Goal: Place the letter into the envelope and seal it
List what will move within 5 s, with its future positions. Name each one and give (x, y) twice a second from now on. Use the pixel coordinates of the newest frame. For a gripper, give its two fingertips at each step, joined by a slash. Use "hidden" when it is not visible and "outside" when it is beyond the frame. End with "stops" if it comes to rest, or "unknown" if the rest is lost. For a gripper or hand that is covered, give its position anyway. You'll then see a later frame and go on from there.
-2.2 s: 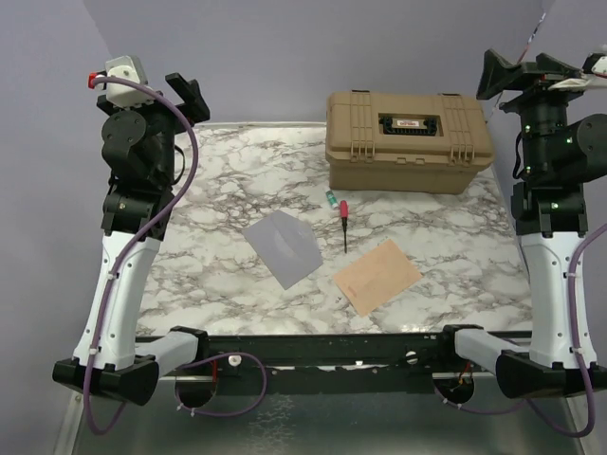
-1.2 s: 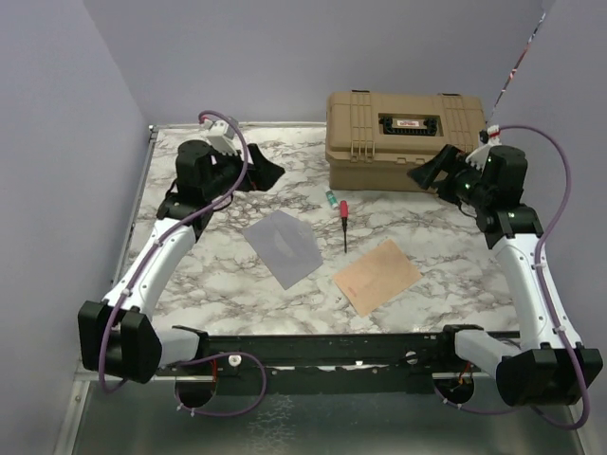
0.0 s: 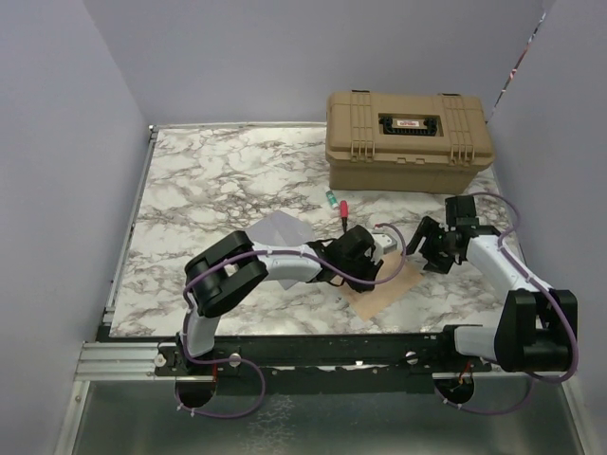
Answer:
tan and cream paper letter: (379, 279) (378, 279) (372, 276) (363, 268) (359, 264) (359, 264) (359, 262) (368, 225) (379, 174) (376, 150) (372, 151)
robot's left gripper: (371, 285)/(372, 288) (366, 283)/(367, 284) (366, 283)/(366, 283) (358, 273)/(358, 273) (356, 271)/(356, 271) (356, 271)/(356, 271) (358, 270)/(358, 270) (343, 259)/(351, 263) (322, 164)/(352, 175) (332, 135)/(352, 150) (353, 150)/(353, 150)
robot's right gripper: (404, 253)/(423, 266) (402, 266)/(423, 283) (387, 253)/(401, 269) (385, 242)/(396, 254) (389, 248)/(402, 263) (381, 237)/(391, 249) (374, 244)/(379, 250) (381, 234)/(381, 234) (396, 165)/(396, 165) (406, 132)/(406, 132) (407, 129)/(407, 129)

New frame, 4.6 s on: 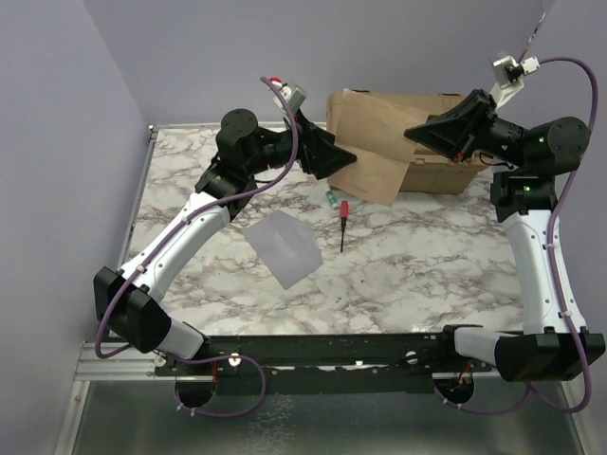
tan and cream paper letter: (376, 147) (372, 152) (367, 150) (366, 149) (370, 140) (361, 144) (348, 162) (340, 177) (339, 183) (341, 178) (341, 169)
robot's left gripper: (341, 140)/(355, 155) (352, 150)/(352, 150) (345, 144)/(345, 144) (344, 147)/(344, 147) (343, 148)/(345, 154) (342, 144)/(342, 144) (343, 145)/(343, 145) (340, 171)/(340, 171) (340, 173)/(340, 173) (291, 138)/(309, 149) (293, 140)/(314, 157)
robot's right gripper: (407, 130)/(407, 130) (407, 132)/(407, 131) (409, 165)/(411, 137) (402, 130)/(403, 121) (405, 109)/(405, 109) (399, 156)/(396, 134) (395, 150)/(395, 123) (364, 169)/(362, 155) (362, 180)/(362, 179) (359, 169)/(359, 169) (349, 161)/(349, 161)

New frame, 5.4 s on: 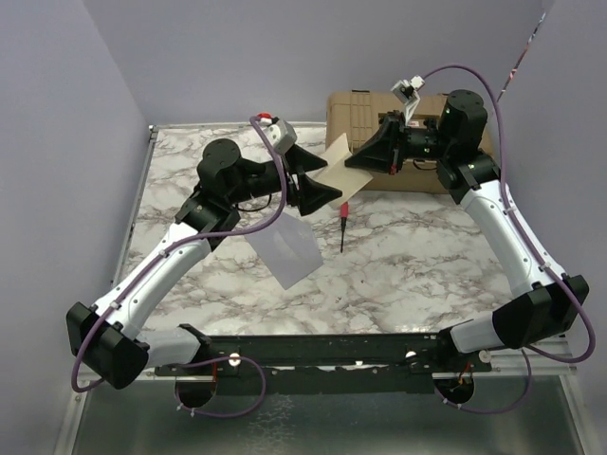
tan and cream paper letter: (340, 173) (343, 186) (346, 188) (349, 180) (345, 161) (343, 141) (343, 139) (335, 146) (308, 190) (306, 207) (304, 223)
robot's left gripper: (327, 163)/(341, 190) (334, 177)/(342, 199) (338, 185)/(340, 190) (340, 189)/(340, 189) (332, 165)/(332, 165) (332, 150)/(332, 150) (333, 149)/(333, 149) (299, 173)/(322, 177) (257, 221)/(281, 214) (255, 247)/(273, 240) (259, 256)/(269, 252)
robot's right gripper: (345, 162)/(345, 162) (346, 168)/(346, 168) (346, 171)/(346, 171) (348, 170)/(348, 170) (366, 148)/(379, 129) (353, 149)/(352, 138) (353, 148)/(352, 146) (345, 146)/(345, 146) (314, 191)/(314, 191) (308, 205)/(308, 205) (303, 225)/(303, 225)

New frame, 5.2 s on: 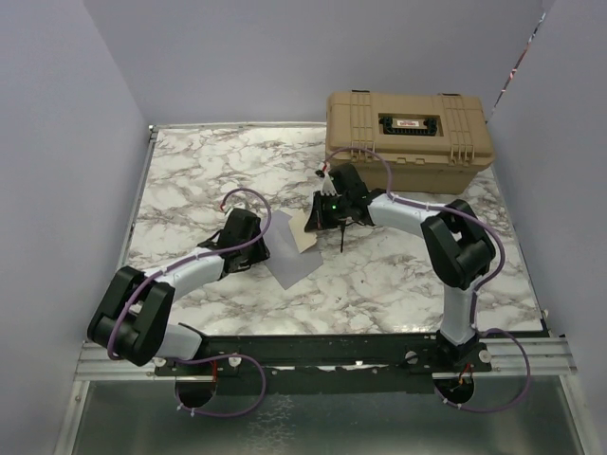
tan and cream paper letter: (303, 230) (298, 241) (296, 244) (296, 245) (297, 247) hidden hidden hidden hidden hidden hidden
grey envelope: (284, 247) (288, 247) (290, 247) (292, 247) stops
robot's left gripper: (259, 255)/(269, 252) (264, 252)/(274, 249) (265, 252)/(275, 248) (266, 250)/(275, 247) (270, 248)/(278, 245) (269, 248)/(277, 245) (254, 240)/(270, 234) (242, 225)/(262, 216) (246, 227)/(262, 219) (246, 227)/(262, 219) (245, 211)/(270, 200)
robot's right gripper: (305, 230)/(305, 230) (301, 242)/(301, 242) (294, 240)/(303, 239) (295, 239)/(306, 238) (289, 244)/(300, 243) (287, 244)/(296, 243) (307, 199)/(320, 196) (323, 205)/(335, 200) (325, 205)/(335, 201) (329, 202)/(330, 202) (318, 182)/(318, 182)

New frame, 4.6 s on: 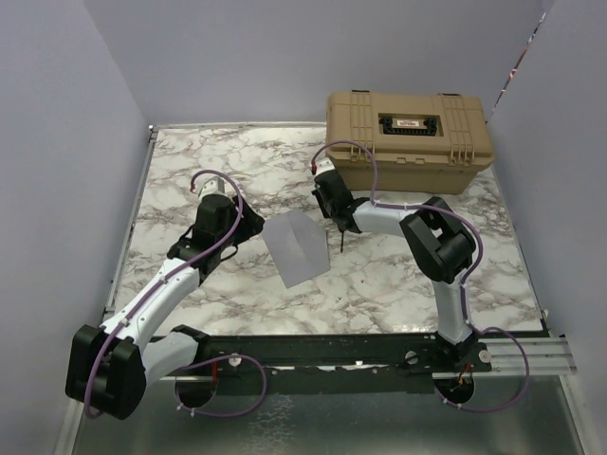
green and white glue stick: hidden (310, 165) (288, 160) (281, 160) (287, 163) (291, 166) (293, 170) (293, 172) hidden hidden (285, 193)
robot's left gripper: (246, 227)/(263, 219) (248, 205)/(272, 194) (278, 160)/(291, 157) (287, 156)/(291, 155) (290, 161)/(292, 162) (298, 167)/(300, 169) (301, 169)/(303, 171) (300, 172)/(301, 174) (299, 176)/(301, 178) (291, 192)/(292, 195) (287, 206)/(289, 208)
robot's right gripper: (329, 202)/(330, 202) (314, 175)/(314, 175) (289, 172)/(289, 172) (287, 171)/(287, 171) (292, 177)/(302, 171) (301, 167)/(313, 160) (293, 163)/(303, 159) (294, 168)/(301, 165) (293, 168)/(293, 168) (295, 160)/(297, 159) (331, 144)/(333, 144)

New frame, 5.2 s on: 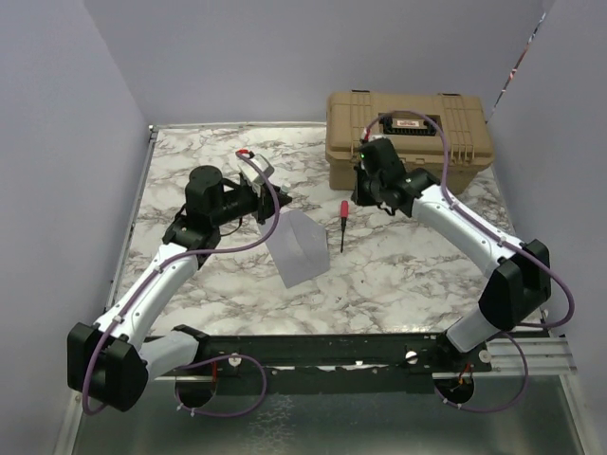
green and white glue stick: (285, 193) (283, 184) (282, 176) (284, 175) (282, 160) (279, 151) (276, 144) (274, 141) (271, 141) (266, 141) (261, 142)
robot's left gripper: (290, 194)/(292, 196) (289, 175)/(291, 178) (289, 174)/(292, 176) (291, 175)/(293, 177) (289, 153)/(291, 153) (284, 139)/(285, 139) (283, 135)/(283, 135) (282, 134)/(283, 134) (279, 131)/(279, 132) (276, 129)/(277, 130) (269, 130)/(269, 131)
robot's right gripper: (358, 197)/(361, 196) (380, 220)/(382, 220) (378, 221)/(380, 221) (373, 223)/(387, 224) (337, 183)/(350, 181) (291, 160)/(300, 151) (284, 161)/(289, 154) (282, 158)/(283, 156) (282, 152)/(283, 152) (288, 142)/(285, 146) (311, 131)/(320, 116)

